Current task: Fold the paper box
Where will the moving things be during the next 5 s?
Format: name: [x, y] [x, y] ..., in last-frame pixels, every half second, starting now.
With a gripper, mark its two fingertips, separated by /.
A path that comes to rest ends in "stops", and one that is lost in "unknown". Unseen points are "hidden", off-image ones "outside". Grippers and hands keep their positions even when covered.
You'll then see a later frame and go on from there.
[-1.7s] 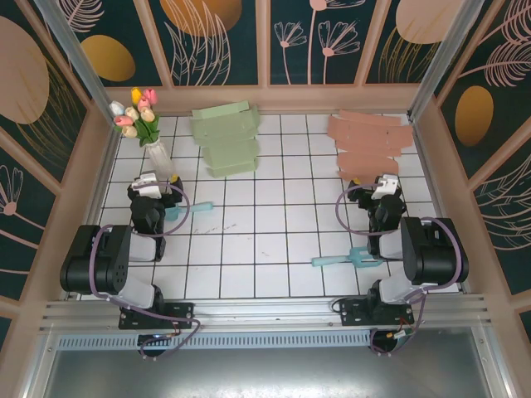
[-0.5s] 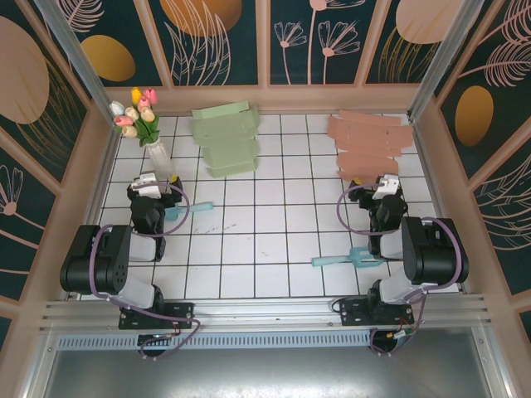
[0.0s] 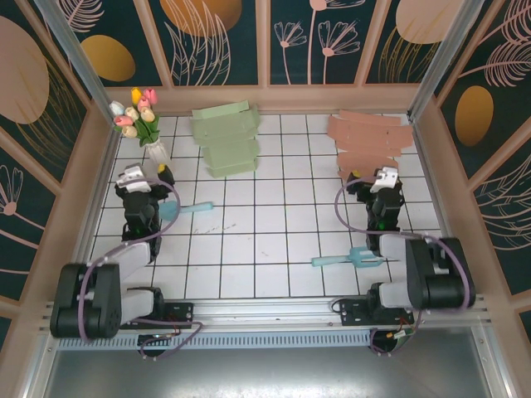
green paper box: [227, 138] [227, 138] [227, 138] [229, 140] [237, 145] [244, 150] [252, 161] [259, 175] [266, 190] stops
robot's left gripper: [130, 175]/[160, 166] [177, 176]/[202, 165] [198, 158]/[221, 150] [192, 164]/[210, 156] [202, 155]/[211, 151] [216, 155]/[216, 155] [236, 177]/[236, 177] [229, 200]/[230, 200] stops
robot's right gripper: [358, 172]/[387, 176] [351, 151]/[379, 161] [324, 167]/[350, 171] [297, 185]/[321, 181] [277, 192]/[300, 182] [279, 191]/[303, 182] [293, 181]/[318, 177] [282, 167]/[298, 153] [296, 154]/[302, 142] [291, 152]/[295, 141] [289, 161]/[292, 151]

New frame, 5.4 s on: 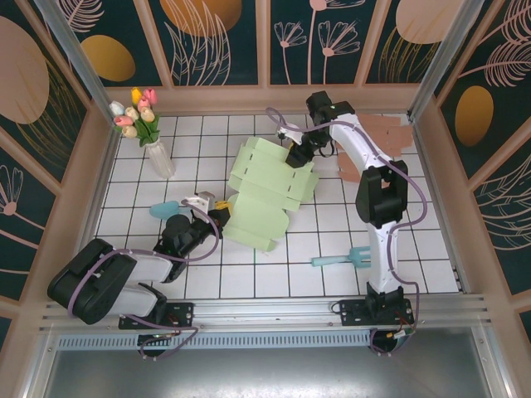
green paper box: [269, 192] [269, 194] [269, 195] [266, 194] [266, 196] [272, 205] [278, 220] [280, 222] [281, 222] [282, 221] [284, 216]
robot's left gripper: [230, 204]/[230, 204] [229, 205]/[230, 205] [229, 205]/[230, 205] [227, 203]/[227, 204] [226, 203]/[227, 203] [208, 194]/[219, 195] [221, 185]/[229, 185] [238, 182]/[246, 183] [245, 182]/[255, 183] [227, 171]/[237, 171] [260, 193]/[268, 194]
robot's right gripper: [286, 164]/[288, 157] [289, 166]/[290, 162] [292, 166]/[293, 164] [292, 166]/[292, 164] [292, 169]/[292, 169] [300, 172]/[300, 172] [299, 188]/[299, 187] [298, 185]/[298, 185] [300, 188]/[300, 188] [300, 184]/[300, 184] [303, 183]/[303, 183]

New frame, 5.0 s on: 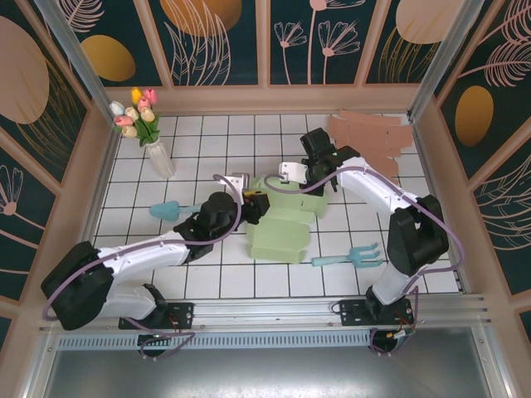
robot's left gripper: [260, 193]/[268, 195] [249, 187]/[254, 187] [256, 183]/[261, 183] [261, 182]/[266, 181] [243, 195]/[247, 195] [241, 197]/[245, 197] [252, 200]/[256, 200] [264, 199]/[266, 198] [243, 192]/[247, 191] [222, 193]/[227, 193] [226, 201]/[230, 201]
robot's right gripper: [303, 183]/[303, 183] [309, 186]/[309, 185] [307, 185]/[307, 185] [306, 187]/[306, 186] [305, 188]/[305, 188] [306, 187]/[306, 187] [309, 183]/[309, 183] [309, 186]/[309, 186] [313, 177]/[313, 176] [300, 176]/[300, 176] [302, 183]/[302, 183]

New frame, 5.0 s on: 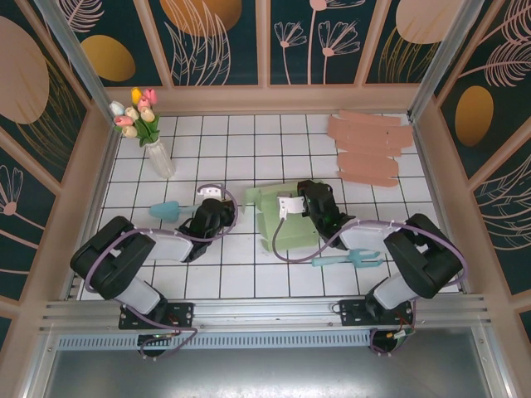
robot's left gripper: [225, 201]/[230, 201] [242, 197]/[247, 198] [249, 197]/[254, 199] [252, 196]/[258, 198] [252, 194]/[257, 196] [253, 193]/[258, 194] [261, 192]/[264, 194] [235, 192]/[240, 193] [233, 191]/[240, 194] [246, 194]/[251, 197] [248, 193]/[253, 197]

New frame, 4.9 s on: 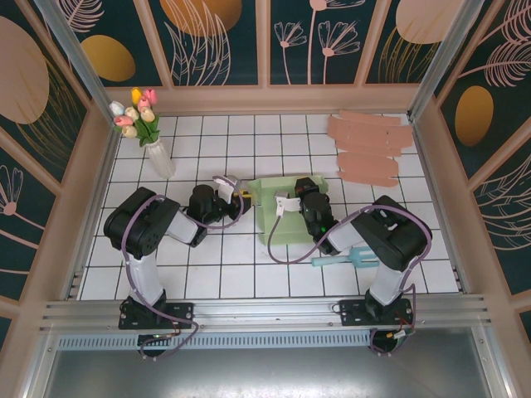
robot's left gripper: [248, 193]/[253, 197] [250, 194]/[255, 197] [259, 196]/[264, 199] [264, 193]/[271, 197] [260, 189]/[268, 193] [260, 190]/[267, 193] [259, 188]/[259, 188] [257, 183]/[264, 184] [256, 182]/[259, 182] [256, 188]/[262, 189] [256, 187]/[257, 188]

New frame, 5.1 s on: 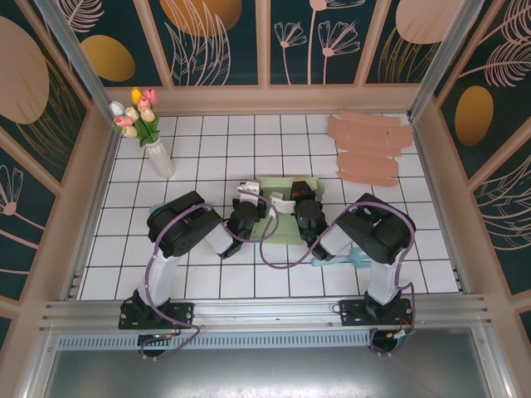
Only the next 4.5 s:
green paper box: [286, 210] [281, 212] [277, 214] [275, 214] stops
robot's right gripper: [297, 180]/[297, 180] [286, 193]/[290, 184] [286, 210]/[305, 187] [305, 175]/[338, 167] [305, 176]/[305, 175] [297, 178]/[297, 178] [293, 185]/[293, 185] [306, 189]/[306, 189] [313, 192]/[313, 193] [305, 196]/[305, 196]

